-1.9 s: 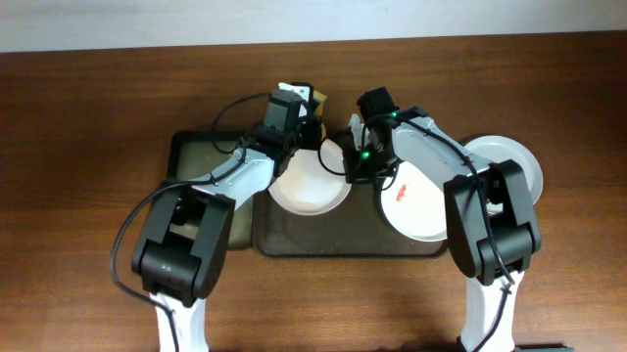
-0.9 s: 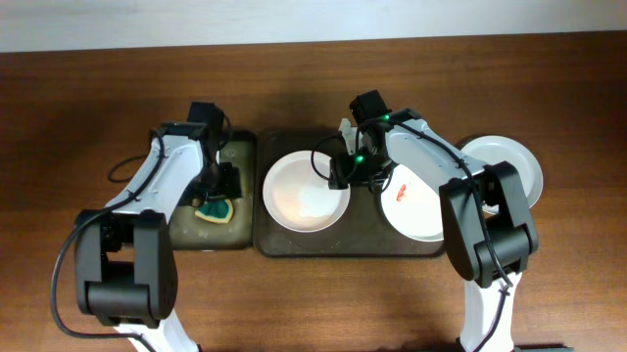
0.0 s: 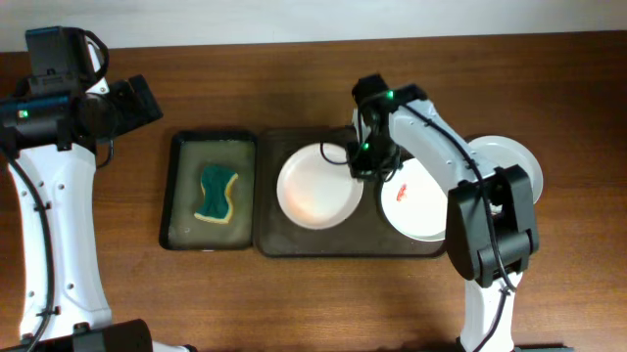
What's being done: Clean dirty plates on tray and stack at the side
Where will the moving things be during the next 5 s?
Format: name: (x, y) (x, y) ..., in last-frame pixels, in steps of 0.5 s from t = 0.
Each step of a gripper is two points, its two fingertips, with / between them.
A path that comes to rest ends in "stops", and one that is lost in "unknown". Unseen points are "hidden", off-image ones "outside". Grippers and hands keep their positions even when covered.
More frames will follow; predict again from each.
pale pink plate: (319, 186) (297, 144) (218, 155) (220, 149) (221, 143) (321, 150) (446, 161) (515, 169) (499, 174) stops
greenish white plate: (427, 198) (427, 198) (427, 198) (427, 198) (427, 198) (427, 198) (427, 198) (427, 198) (427, 198) (421, 196) (386, 188)
robot's right gripper: (359, 180)/(360, 180) (337, 138)/(337, 138) (261, 142)/(261, 142) (246, 151)/(246, 151) (253, 149)/(253, 148) (324, 124)/(324, 124) (567, 169)/(567, 169) (546, 194)/(547, 195) (496, 196)/(520, 209) (465, 210)/(471, 213) (411, 192)/(411, 192)

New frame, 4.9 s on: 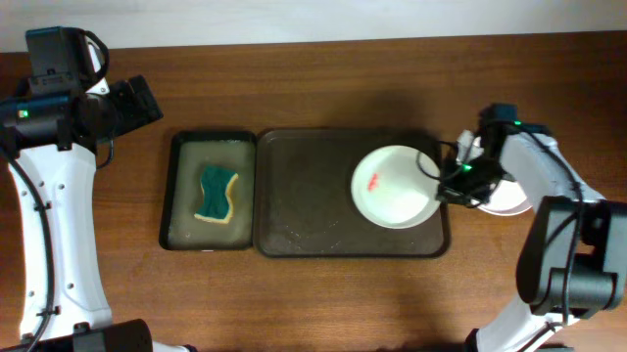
green and yellow sponge: (217, 194) (217, 194) (217, 194) (217, 194) (217, 194) (217, 194) (217, 194) (217, 195) (217, 195) (185, 125) (170, 115)
greenish white plate: (397, 187) (343, 194) stops
robot's left gripper: (94, 129)/(147, 104) (93, 129)/(147, 104) (94, 129)/(147, 104) (94, 129)/(147, 104) (94, 129)/(147, 104) (94, 129)/(147, 104) (147, 180)/(194, 162) (193, 195)/(224, 191) (202, 196)/(224, 194) (193, 143)/(193, 143) (160, 115)/(160, 115)
robot's right gripper: (435, 198)/(435, 198) (379, 177)/(403, 176) (416, 135)/(431, 135) (387, 185)/(397, 185) (382, 192)/(390, 193) (383, 194)/(384, 194) (380, 193)/(387, 193) (380, 193)/(387, 193) (380, 193)/(387, 193) (363, 189)/(398, 191) (407, 98)/(445, 108)

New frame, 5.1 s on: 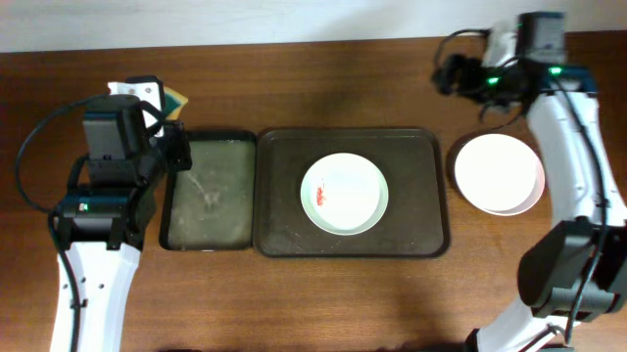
green and yellow sponge: (168, 116) (206, 157) (226, 197) (209, 154) (199, 152) (208, 162) (228, 144) (255, 139) (279, 152) (304, 165) (312, 169)
greenish white plate: (344, 194) (344, 194) (344, 194) (344, 194) (344, 194) (344, 194) (344, 194) (342, 192) (339, 188) (336, 185) (335, 183)
robot's left gripper: (164, 128)/(164, 128) (200, 157)/(200, 157) (225, 196)/(225, 196) (207, 157)/(207, 157) (194, 155)/(194, 155) (201, 161)/(201, 161) (203, 138)/(203, 138) (292, 144)/(292, 144) (307, 159)/(307, 159) (312, 165)/(312, 165) (311, 165)/(311, 165)
robot's right gripper: (437, 76)/(476, 89) (486, 74)/(523, 95) (486, 74)/(523, 95) (482, 75)/(518, 95) (401, 157)/(437, 169) (396, 182)/(400, 183) (381, 189)/(400, 190) (379, 197)/(379, 197) (365, 191)/(385, 199) (375, 188)/(376, 188) (376, 188)/(376, 189)

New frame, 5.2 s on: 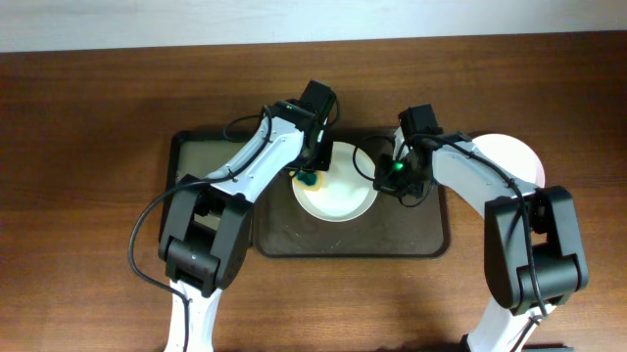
green and yellow sponge: (312, 168) (313, 170) (321, 173) (280, 128) (260, 146) (239, 163) (218, 181) (218, 181) hidden (218, 181) (218, 181)
greenish white plate: (335, 182) (336, 181) (342, 183) (339, 183) (339, 183) (339, 182) (339, 182) (270, 179) (221, 177) (206, 181) (263, 151)
robot's left gripper: (308, 162)/(308, 162) (313, 166)/(313, 166) (324, 172)/(324, 172) (278, 128)/(278, 128) (219, 175)/(219, 175) (153, 139)/(195, 122) (126, 118)/(178, 95) stops
robot's right gripper: (375, 187)/(376, 187) (376, 188)/(376, 188) (381, 190)/(381, 190) (378, 191)/(378, 191) (365, 189)/(382, 194) (360, 188)/(387, 194) (379, 182)/(379, 182) (316, 160)/(316, 160) (255, 161)/(256, 161) (229, 171)/(230, 171) (266, 158)/(266, 158)

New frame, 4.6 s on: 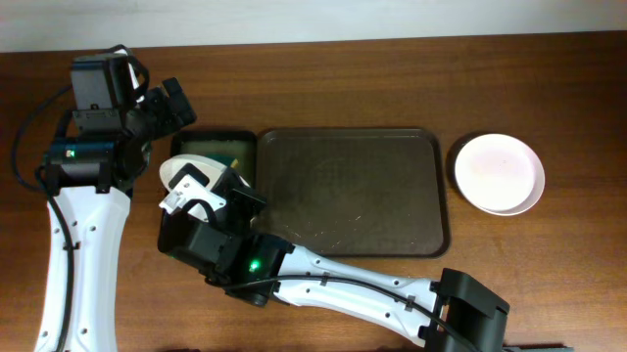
greenish white plate: (204, 183) (278, 143) (381, 150) (491, 170) (499, 172) stops
robot's right gripper: (230, 170)/(230, 169) (285, 145)/(285, 145) (527, 164)/(527, 164) (539, 186)/(551, 198) (440, 175)/(468, 182) (359, 202)/(397, 189) (386, 184)/(432, 157) (512, 243)/(611, 230) (427, 212)/(483, 194) (447, 208)/(495, 212) (448, 208)/(495, 212)

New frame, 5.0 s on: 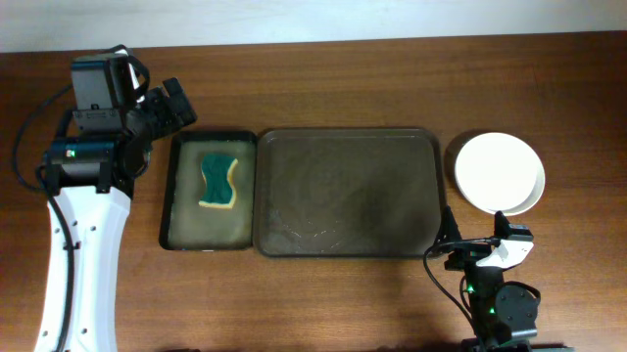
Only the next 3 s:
robot's left gripper: (126, 118)/(178, 95) (108, 123)/(169, 99) (71, 342)/(143, 314) (89, 231)/(156, 229) (162, 226)/(210, 218) (160, 225)/(214, 223) (160, 225)/(214, 223)

